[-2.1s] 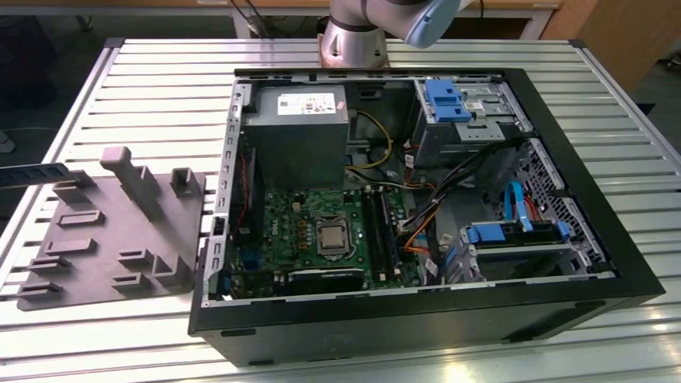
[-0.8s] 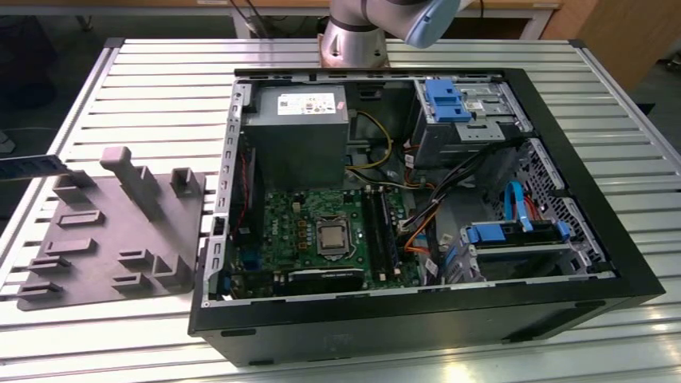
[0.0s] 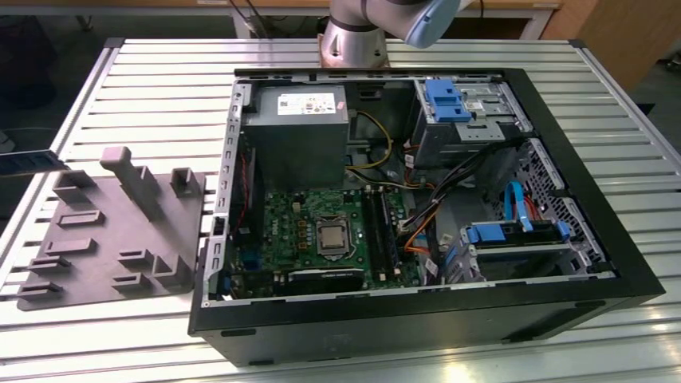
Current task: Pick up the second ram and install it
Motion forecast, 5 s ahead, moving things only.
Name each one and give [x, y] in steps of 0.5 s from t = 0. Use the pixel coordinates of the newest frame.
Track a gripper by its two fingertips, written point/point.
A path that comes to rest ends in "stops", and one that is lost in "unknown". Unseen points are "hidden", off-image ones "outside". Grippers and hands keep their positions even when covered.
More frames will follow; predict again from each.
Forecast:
blue RAM stick: [29, 163] [28, 160] [26, 157] [25, 154] [24, 151] [24, 148] [23, 145] stops

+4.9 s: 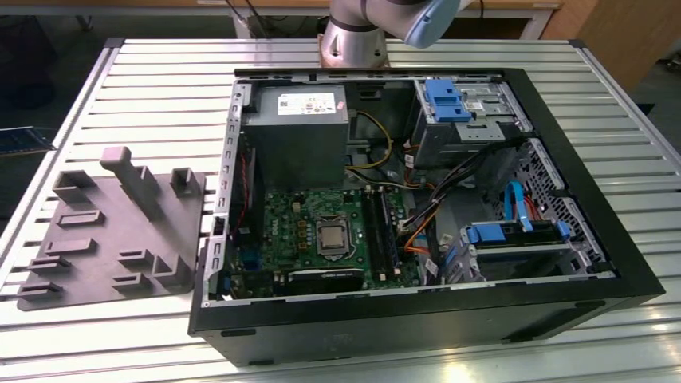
blue RAM stick: [22, 141] [25, 141] [27, 141] [29, 141] [31, 141] [33, 141] [36, 141] [38, 141] [40, 141] stops

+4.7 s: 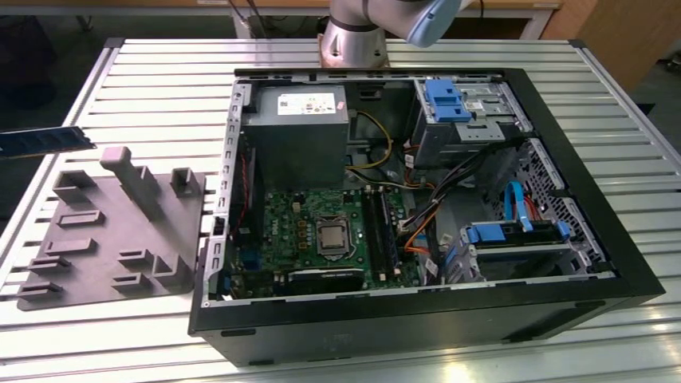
blue RAM stick: [43, 141] [45, 141] [46, 141] [49, 141] [51, 142] [53, 142] [55, 143] [56, 143] [59, 143] stops
gripper: outside outside outside outside outside [1, 148]/outside [5, 148]/[4, 150] [10, 148]/[9, 150] [15, 148]/[14, 150] [21, 148]/[20, 149] [25, 147]/[24, 149]

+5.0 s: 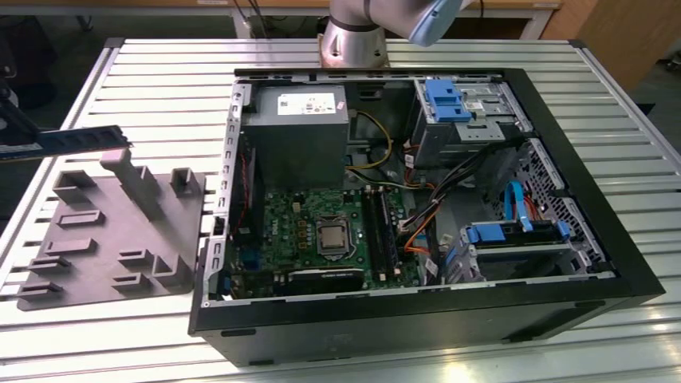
blue RAM stick: [63, 143] [65, 143] [67, 143] [70, 143] [72, 143] [76, 144] [83, 144] [91, 144] [98, 144] [106, 144] [113, 145]
gripper: [25, 147]/[24, 149] [29, 147]/[28, 149] [34, 147]/[33, 149] [40, 147]/[39, 149] [44, 147]/[44, 148] [50, 147]/[49, 148] [59, 146]/[58, 148] [70, 146]/[69, 148] [79, 146]/[79, 148] [88, 147]/[88, 149] [94, 148]/[94, 150]

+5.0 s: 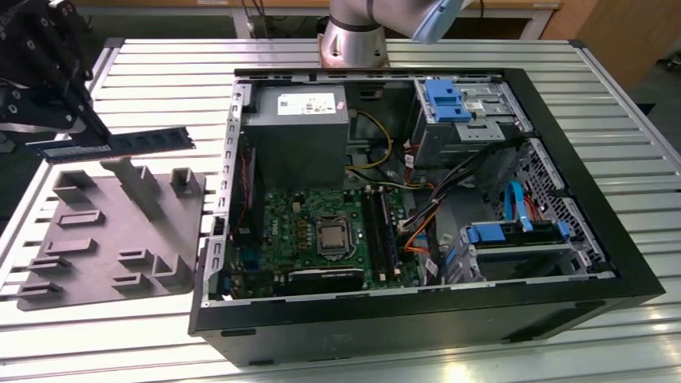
blue RAM stick: [113, 145] [118, 144] [125, 143] [133, 143] [142, 142] [152, 142] [160, 141] [168, 141] [177, 141] [186, 140] [197, 139]
gripper: [94, 148]/[94, 150] [102, 148]/[101, 150] [108, 147]/[108, 148] [116, 146]/[116, 148] [126, 145]/[125, 147] [135, 145]/[134, 146] [144, 144]/[144, 146] [154, 144]/[153, 145] [162, 143]/[162, 145] [171, 142]/[171, 143] [182, 141]/[182, 142]

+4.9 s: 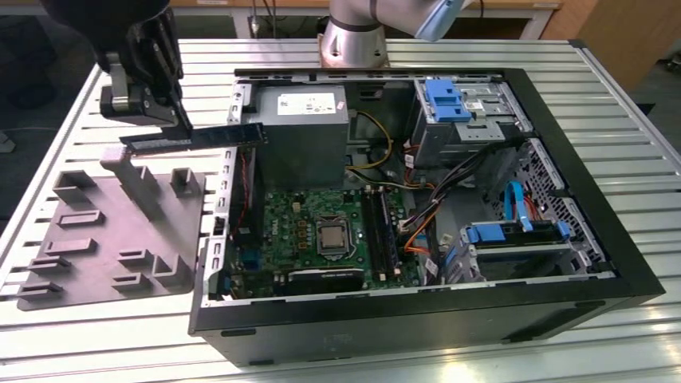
blue RAM stick: [195, 139] [207, 138] [219, 137] [231, 136] [243, 136] [255, 137] [266, 137] [278, 137] [288, 137] [298, 137] [308, 137]
gripper: [180, 141]/[180, 143] [192, 140]/[192, 142] [205, 139]/[205, 140] [218, 138]/[218, 139] [231, 137]/[231, 139] [243, 137]/[243, 139] [254, 138]/[254, 139] [267, 138]/[267, 139] [280, 138]/[280, 139] [291, 137]/[291, 139] [301, 137]/[301, 139]

